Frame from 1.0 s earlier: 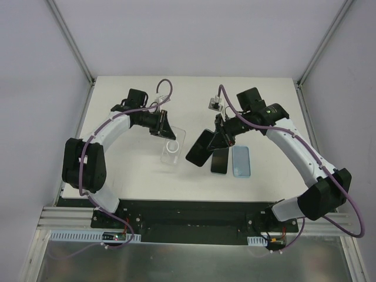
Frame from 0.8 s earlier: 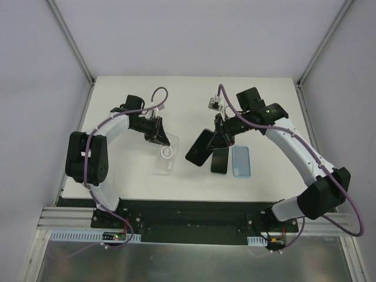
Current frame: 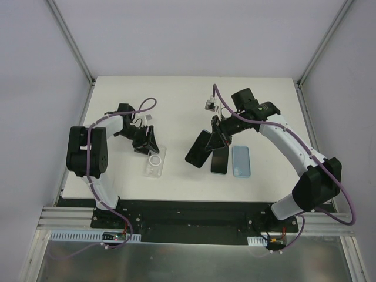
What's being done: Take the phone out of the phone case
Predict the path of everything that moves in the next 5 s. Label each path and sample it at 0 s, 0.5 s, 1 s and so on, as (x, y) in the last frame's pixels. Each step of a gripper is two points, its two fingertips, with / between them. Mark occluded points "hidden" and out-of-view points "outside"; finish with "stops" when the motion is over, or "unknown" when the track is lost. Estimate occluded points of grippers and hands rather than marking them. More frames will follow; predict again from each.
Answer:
black smartphone: (200, 149) (200, 149) (199, 149) (197, 149) (195, 149) (194, 148) (194, 147) (193, 147) (191, 148) (186, 148) (187, 151)
left gripper: (159, 152)/(149, 154) (159, 139)/(146, 139) (166, 137)/(153, 136) (177, 142)/(167, 142) (188, 148)/(181, 147) (193, 149)/(187, 149) (196, 151)/(190, 151) (196, 153)/(192, 152) (193, 153)/(190, 153) (188, 152)/(185, 153) (190, 154)/(186, 155)
right gripper: (206, 149)/(209, 150) (205, 150)/(208, 151) (204, 150)/(207, 151) (203, 149)/(206, 150) (202, 149)/(204, 149) (201, 147)/(204, 148) (200, 146)/(203, 147) (200, 145)/(203, 146) (203, 144)/(208, 145) (212, 138)/(219, 139) (220, 134)/(228, 136)

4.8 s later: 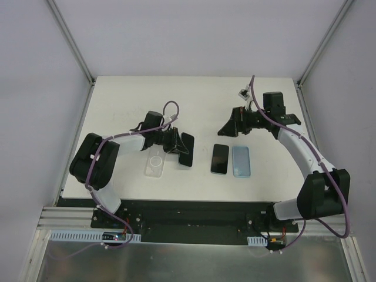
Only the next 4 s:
left gripper: (189, 153)/(186, 154) (191, 157)/(186, 158) (193, 157)/(185, 159) (196, 156)/(184, 159) (196, 155)/(182, 159) (194, 153)/(179, 156) (187, 149)/(171, 152) (168, 125)/(158, 129) (147, 126)/(144, 136)
right gripper: (217, 133)/(226, 135) (224, 135)/(233, 137) (226, 135)/(235, 137) (228, 136)/(237, 138) (229, 136)/(239, 138) (230, 136)/(240, 138) (237, 133)/(250, 138) (250, 129)/(261, 138) (260, 133)/(266, 144)

